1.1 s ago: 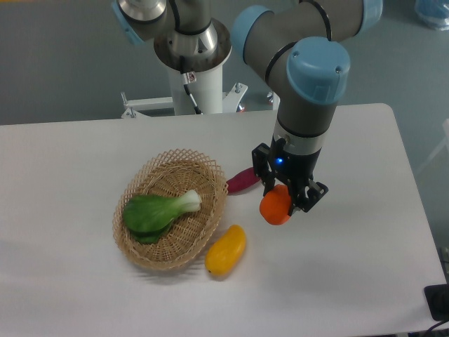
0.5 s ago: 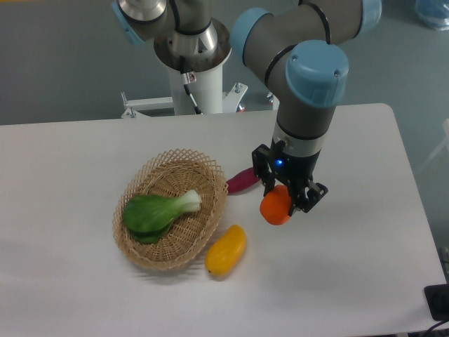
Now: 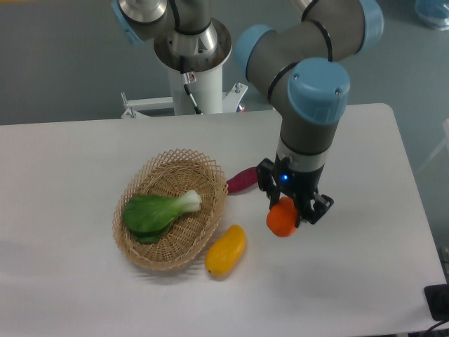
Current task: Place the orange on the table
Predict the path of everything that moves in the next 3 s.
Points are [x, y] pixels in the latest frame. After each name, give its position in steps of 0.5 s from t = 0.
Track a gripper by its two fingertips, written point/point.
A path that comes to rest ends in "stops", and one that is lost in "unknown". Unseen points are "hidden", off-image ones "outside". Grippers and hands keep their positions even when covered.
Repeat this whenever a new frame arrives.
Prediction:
orange fruit: [283, 217] [282, 252] [275, 260] [268, 260] [263, 260] stops
gripper: [294, 220]/[275, 207] [294, 260]/[274, 250] [284, 265]/[265, 255] [277, 262]/[257, 252] [280, 265]/[253, 250] [287, 266]/[252, 247] [296, 264]/[260, 244]

